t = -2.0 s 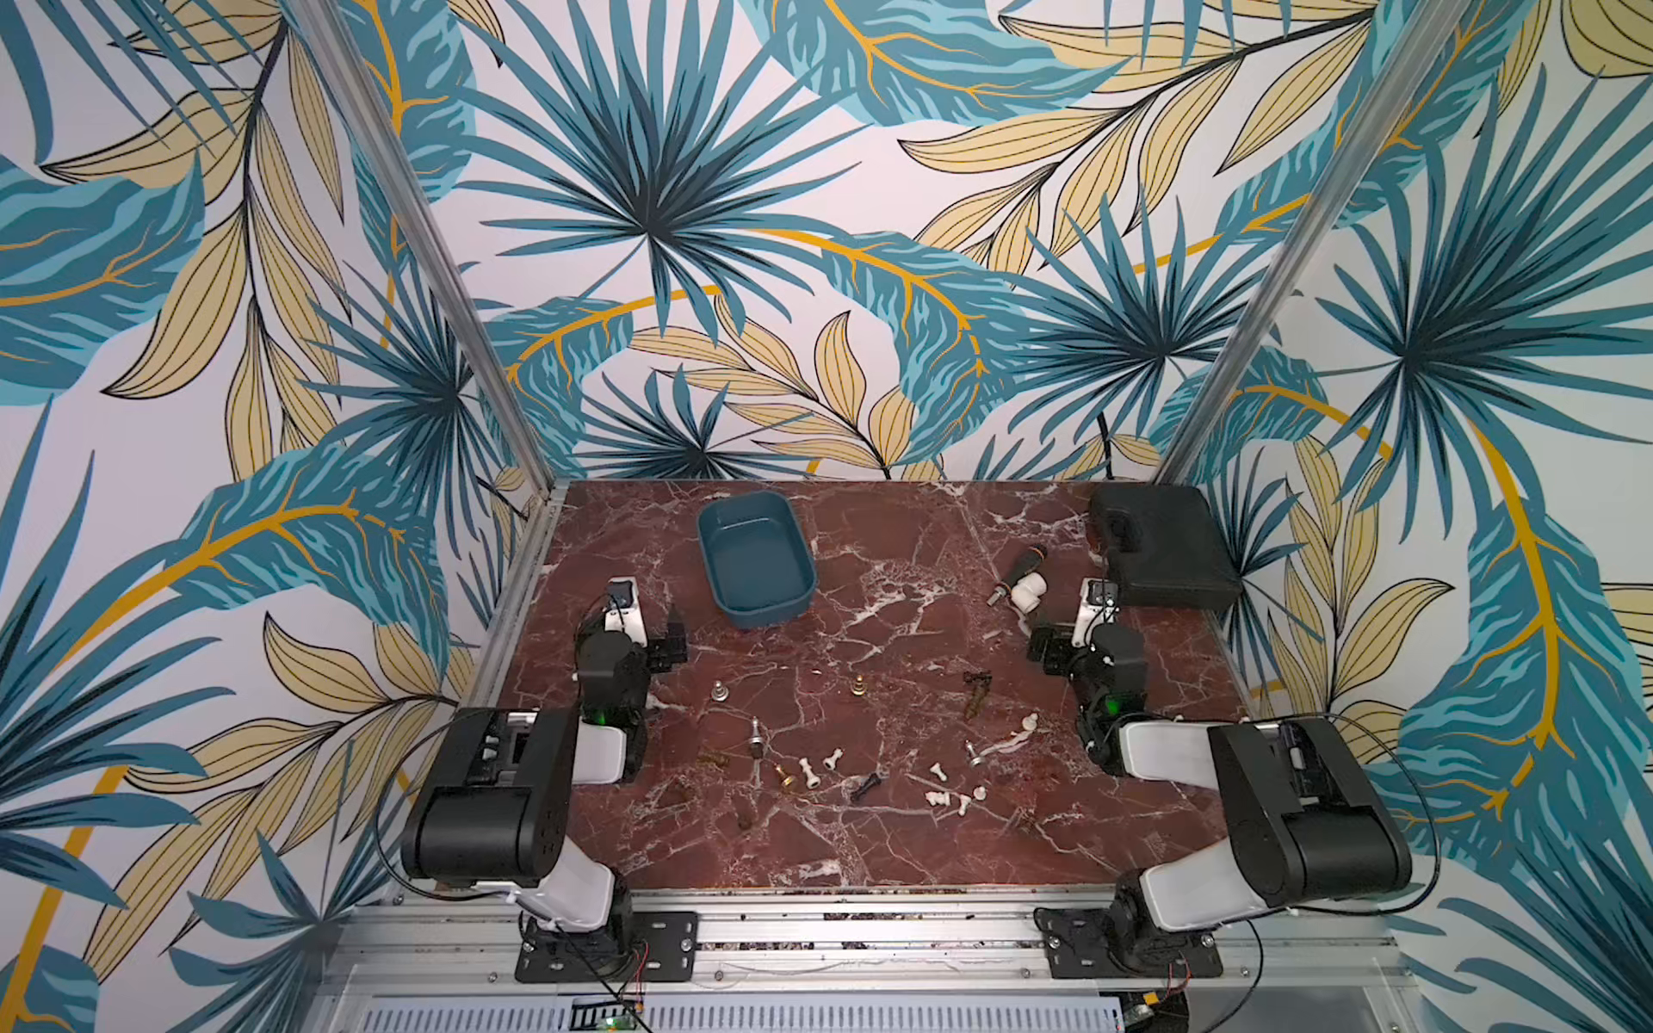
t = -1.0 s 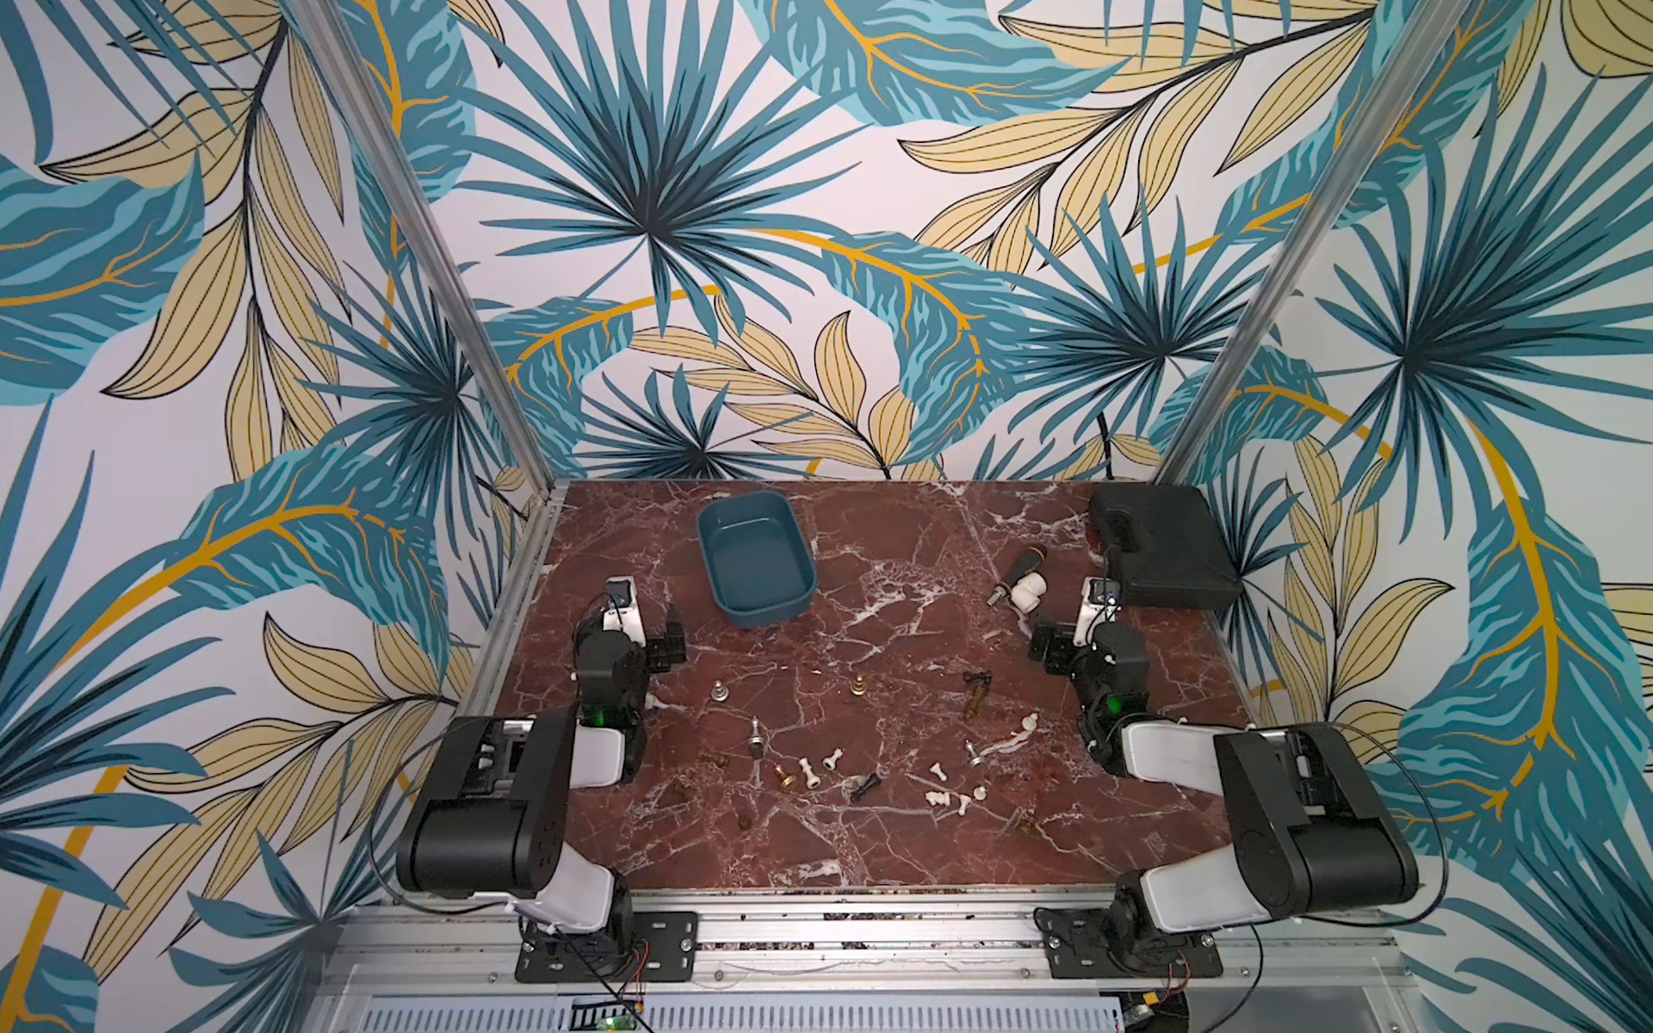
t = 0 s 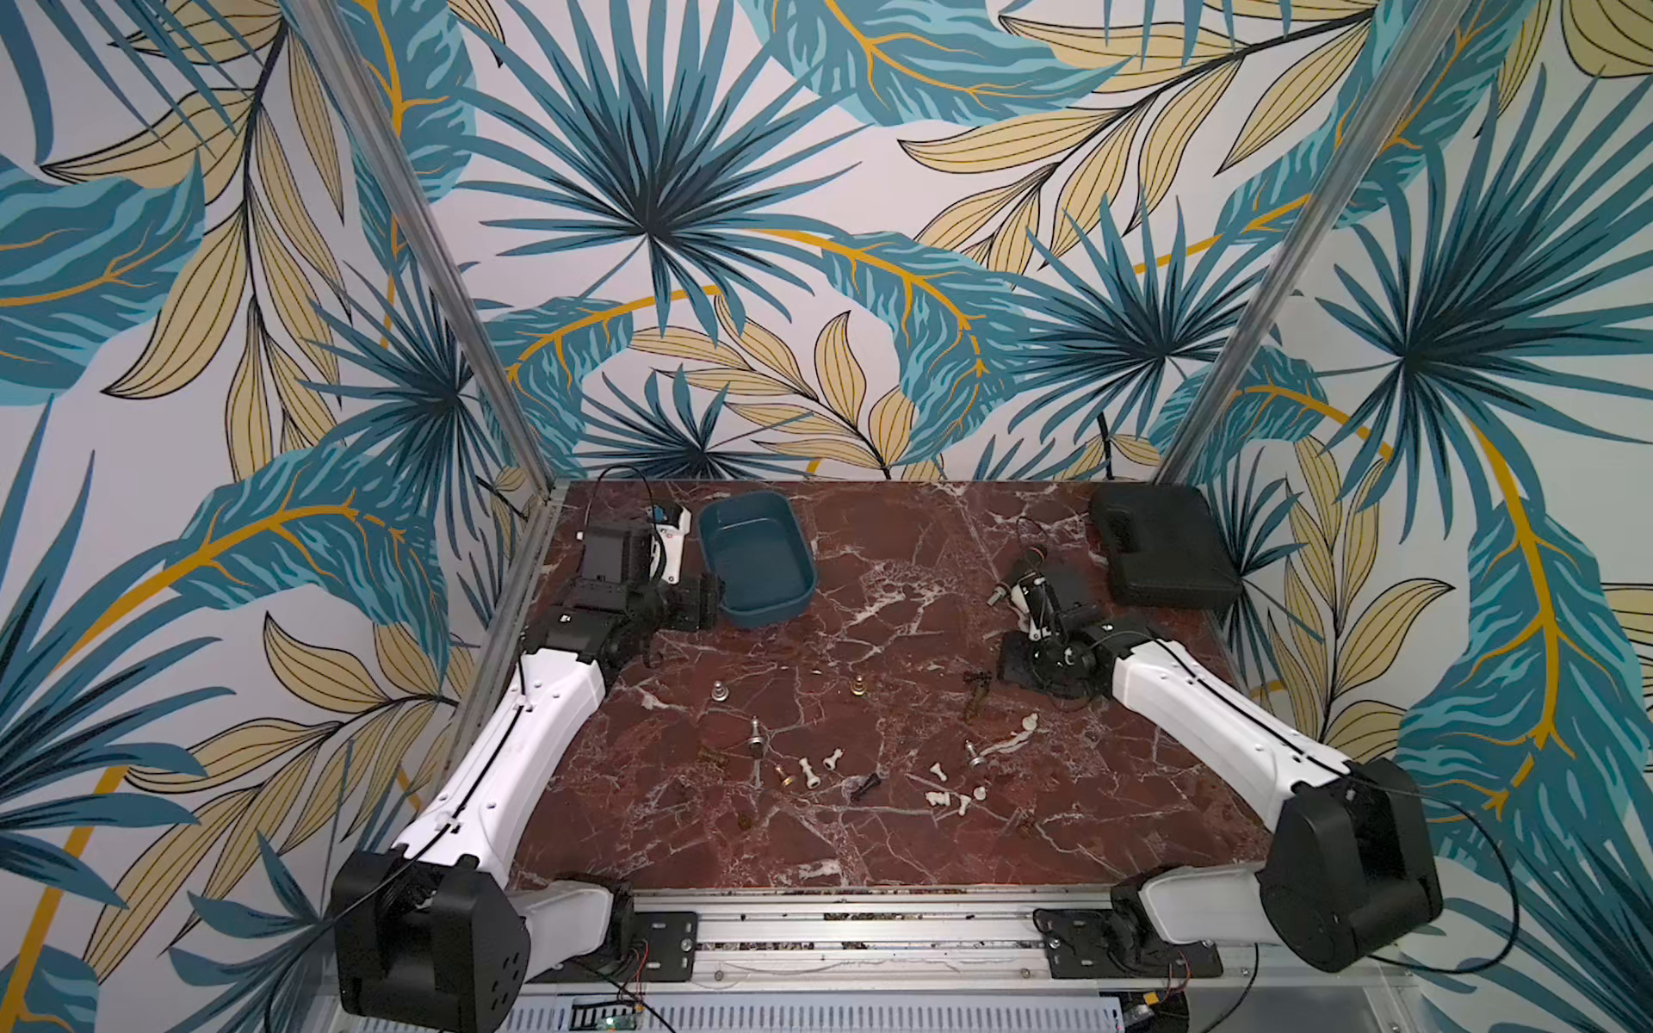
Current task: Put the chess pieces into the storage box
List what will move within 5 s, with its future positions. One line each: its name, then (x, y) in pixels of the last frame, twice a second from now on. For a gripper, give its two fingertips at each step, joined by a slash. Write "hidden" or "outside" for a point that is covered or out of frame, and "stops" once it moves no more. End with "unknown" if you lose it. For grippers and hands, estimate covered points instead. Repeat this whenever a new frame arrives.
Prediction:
dark brown chess piece: (976, 690) (976, 690) (976, 690) (975, 689) (968, 683) (952, 672) (892, 613) (790, 576) (777, 582) stops
left gripper: (710, 581)/(713, 612) (714, 581)/(715, 613) (718, 581)/(717, 614) (722, 582)/(719, 615) (729, 585)/(724, 617) (735, 588)/(728, 619) (734, 591)/(726, 622) (726, 589)/(721, 622) (723, 589)/(717, 622) (719, 611)/(718, 635) (714, 667)/(724, 666)
right gripper: (1000, 679)/(1005, 659) (988, 687)/(995, 667) (977, 694)/(984, 675) (968, 696)/(975, 681) (962, 689)/(968, 675) (947, 677)/(952, 664) (887, 618)/(892, 605) (785, 581)/(790, 568) (774, 586)/(779, 570) (800, 604)/(804, 584) (882, 641)/(883, 616)

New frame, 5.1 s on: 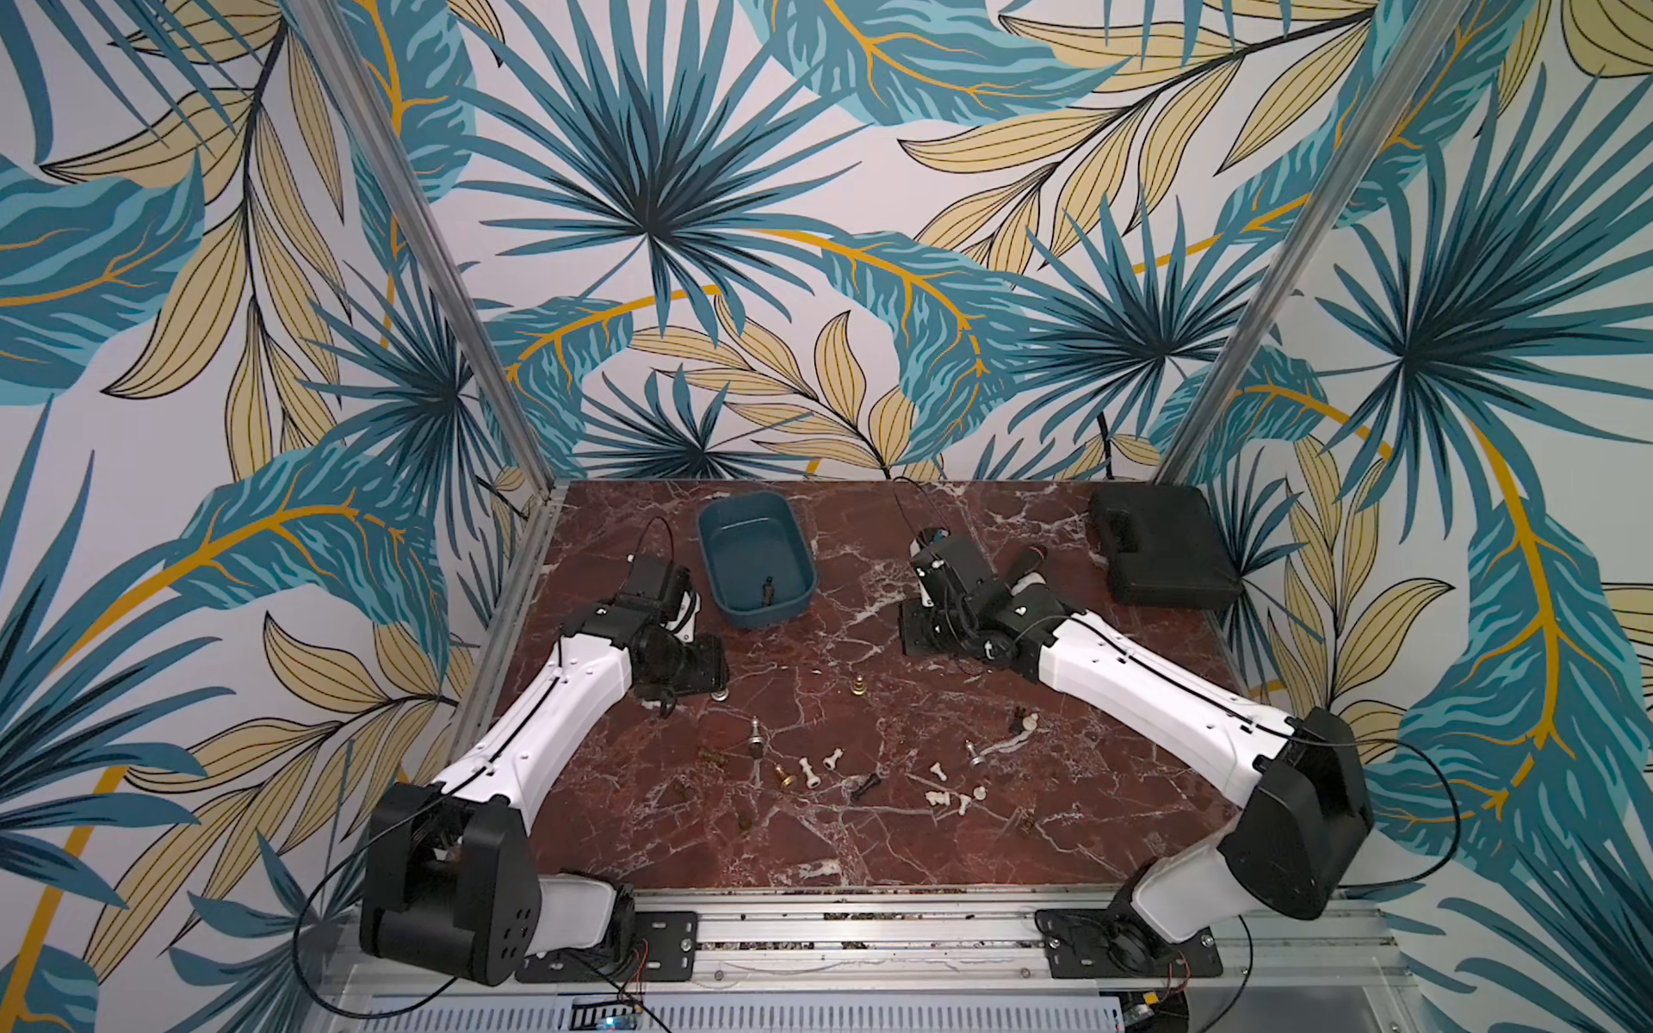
round silver chess piece: (718, 692) (718, 692) (718, 692) (718, 692) (718, 692) hidden hidden hidden hidden (757, 578) (757, 578)
left gripper: (713, 682)/(726, 674) (710, 693)/(728, 685) (710, 695)/(728, 687) (711, 694)/(728, 687) (713, 689)/(726, 684) (713, 638)/(726, 633) (751, 571)/(765, 569) (748, 599)/(765, 596) (739, 644)/(758, 642) (735, 695)/(756, 693) (735, 715)/(756, 713)
right gripper: (904, 651)/(904, 625) (925, 651)/(925, 625) (925, 653)/(925, 628) (924, 653)/(924, 628) (922, 653)/(922, 628) (920, 654)/(920, 628) (919, 663)/(919, 637) (903, 670)/(902, 645) (883, 676)/(881, 652) (866, 685)/(862, 663) (856, 692)/(851, 673)

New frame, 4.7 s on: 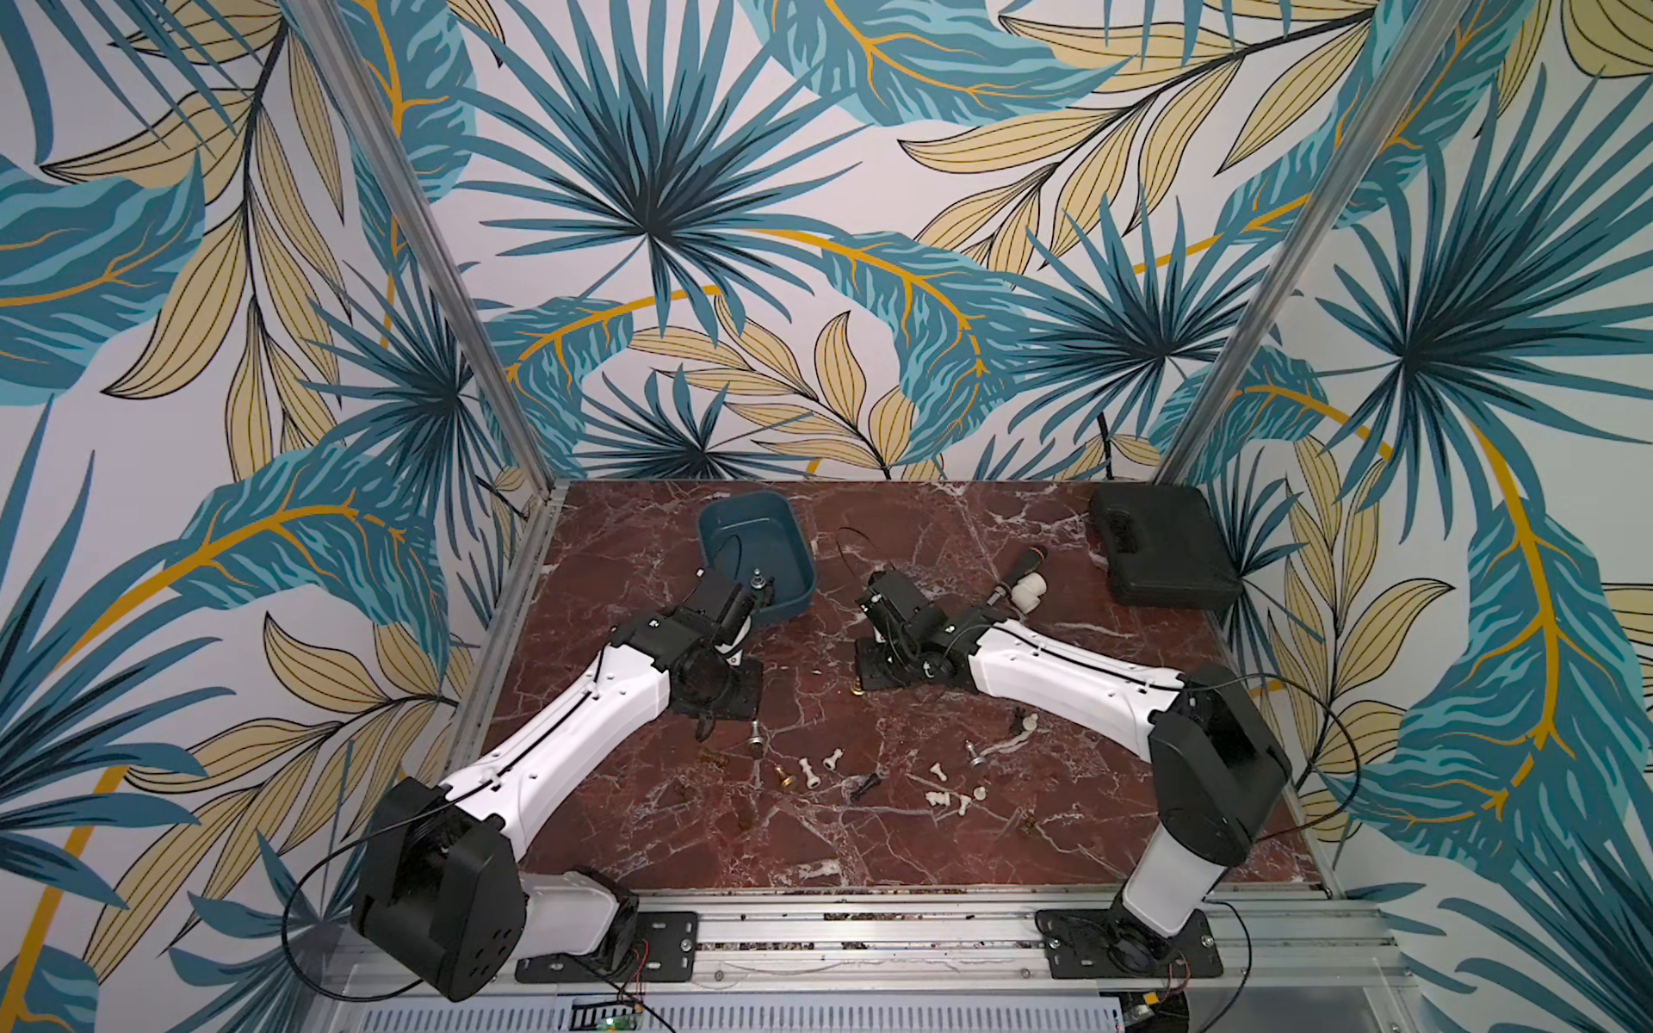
left gripper: (736, 715)/(757, 713) (734, 715)/(755, 713) (728, 708)/(749, 705) (687, 677)/(708, 674) (688, 679)/(709, 676) (689, 681)/(710, 678) (692, 688)/(712, 685) (727, 710)/(748, 708) (744, 734)/(765, 731) stops
right gripper: (863, 690)/(858, 669) (853, 693)/(848, 675) (847, 695)/(842, 682) (816, 615)/(811, 602) (799, 607)/(793, 592) (782, 600)/(774, 582) (781, 595)/(771, 575) (830, 590)/(822, 565) (846, 609)/(840, 584) stops

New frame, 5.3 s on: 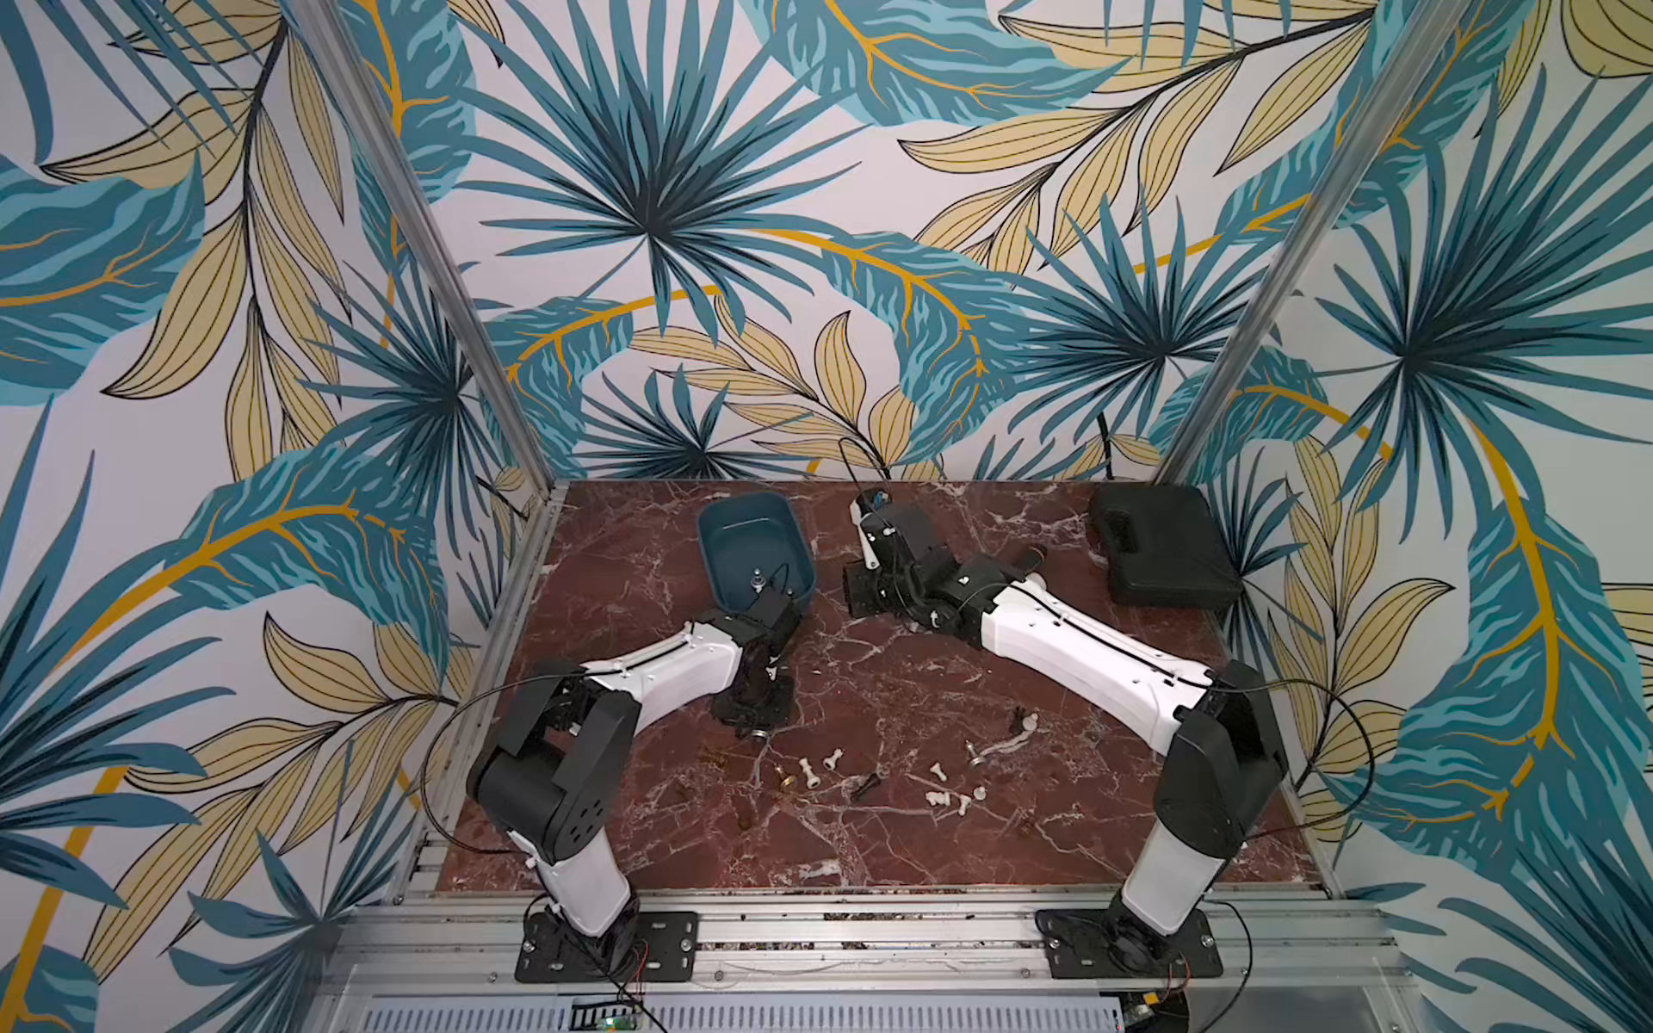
left gripper: (752, 733)/(767, 731) (754, 731)/(770, 728) (743, 724)/(758, 721) (728, 731)/(743, 726) (721, 733)/(736, 728) (721, 733)/(736, 728) (726, 730)/(742, 725) (730, 719)/(749, 711) (723, 695)/(745, 681) stops
right gripper: (852, 615)/(847, 589) (845, 708)/(826, 682) (817, 781)/(799, 750) (792, 790)/(772, 759) (782, 787)/(762, 760) (773, 780)/(763, 764) (784, 778)/(774, 763) (802, 746)/(792, 731) (780, 626)/(771, 613) (778, 592)/(769, 576) (797, 585)/(786, 563)

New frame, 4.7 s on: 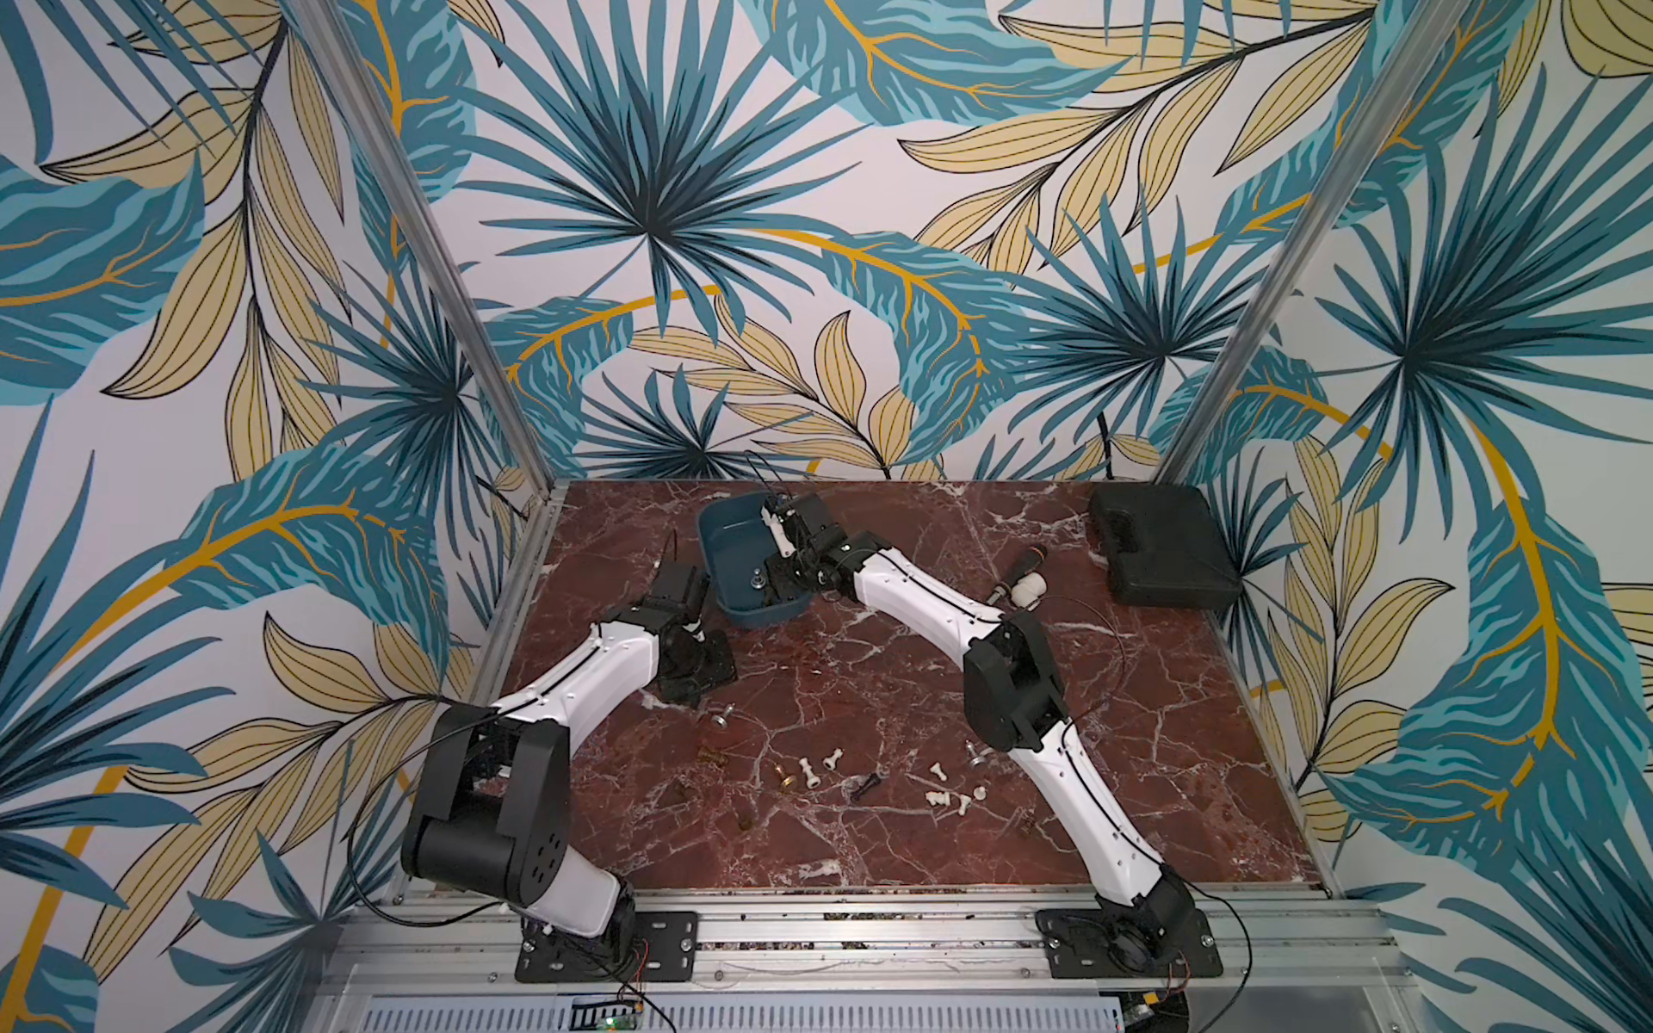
slim silver chess piece: (731, 715) (735, 715) (746, 719) (747, 722) (746, 688) (730, 562) (739, 551) stops
left gripper: (713, 692)/(736, 677) (713, 704)/(736, 693) (732, 715)/(755, 707) (741, 720)/(756, 716) (741, 685)/(754, 682) (727, 557)/(740, 556) (732, 543)/(751, 541) (734, 535)/(757, 533) (731, 543)/(754, 541) stops
right gripper: (783, 597)/(772, 578) (809, 574)/(799, 550) (835, 585)/(827, 559) (853, 595)/(846, 569) (872, 601)/(864, 575) (904, 616)/(899, 590) (944, 647)/(942, 621) (981, 692)/(981, 667) (1010, 738)/(1005, 715) stops

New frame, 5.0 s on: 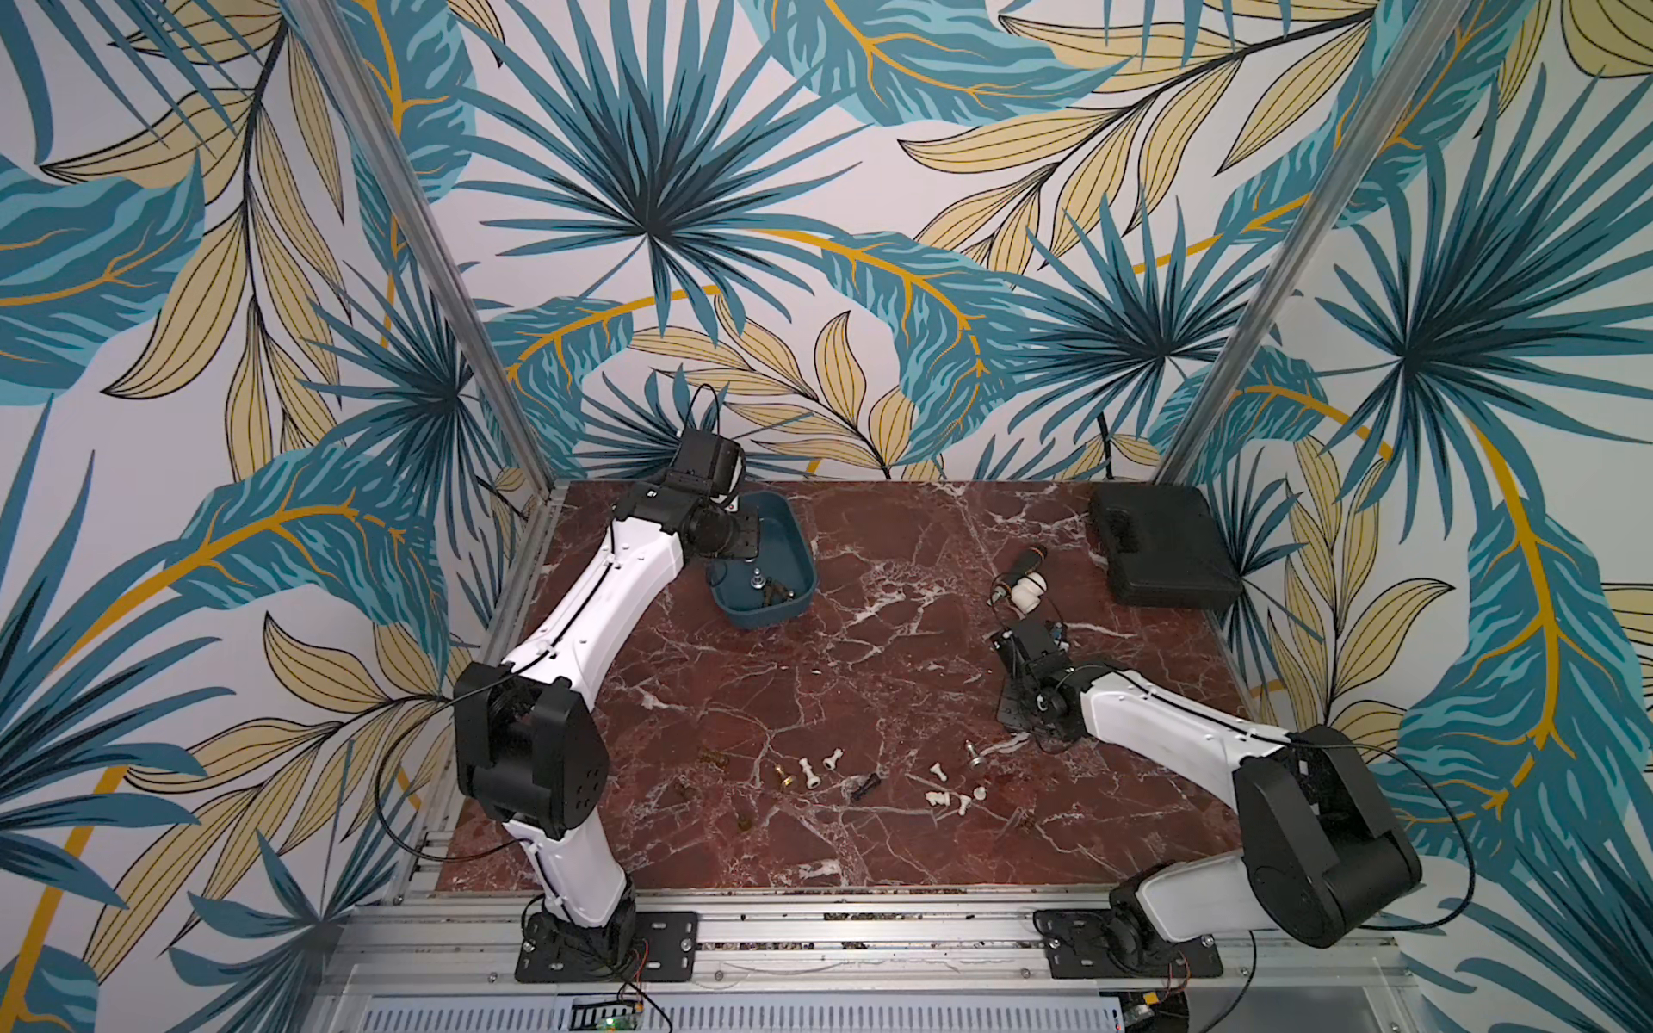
left gripper: (733, 555)/(757, 553) (726, 568)/(749, 566) (696, 609)/(717, 606) (690, 615)/(710, 613) (731, 627)/(752, 627) (801, 636)/(822, 638) (810, 632)/(831, 634) (806, 630)/(827, 633) (802, 633)/(823, 635) (795, 633)/(816, 635) (723, 631)/(743, 630)
right gripper: (1015, 726)/(1010, 713) (974, 628)/(971, 615) (834, 576)/(829, 563) (789, 580)/(782, 563) (843, 584)/(837, 561) (965, 704)/(966, 681) (994, 735)/(994, 712) (992, 732)/(992, 715) (988, 723)/(988, 709) (979, 692)/(979, 679) (856, 621)/(853, 606)

